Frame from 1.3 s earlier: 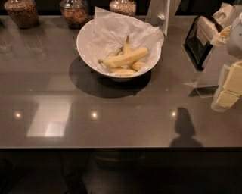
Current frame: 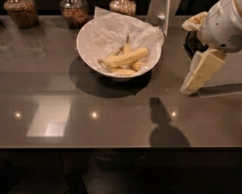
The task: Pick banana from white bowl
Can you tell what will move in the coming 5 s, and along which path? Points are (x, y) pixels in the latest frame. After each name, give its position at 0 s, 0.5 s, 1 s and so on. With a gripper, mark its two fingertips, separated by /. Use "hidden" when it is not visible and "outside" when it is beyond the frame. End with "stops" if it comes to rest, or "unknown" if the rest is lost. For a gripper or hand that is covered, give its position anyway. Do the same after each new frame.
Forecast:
yellow banana: (125, 59) (125, 59) (125, 59) (125, 59) (125, 59) (125, 59) (125, 59) (125, 59) (126, 58) (128, 56) (130, 50)
robot gripper: (185, 92)/(183, 26) (161, 75)/(160, 15) (146, 66)/(144, 13) (138, 64)/(136, 14) (135, 66)/(133, 18) (129, 66)/(128, 35) (126, 68)/(126, 45) (125, 69)/(124, 50) (125, 67)/(124, 50) (127, 64)/(125, 48) (130, 59)/(129, 43)

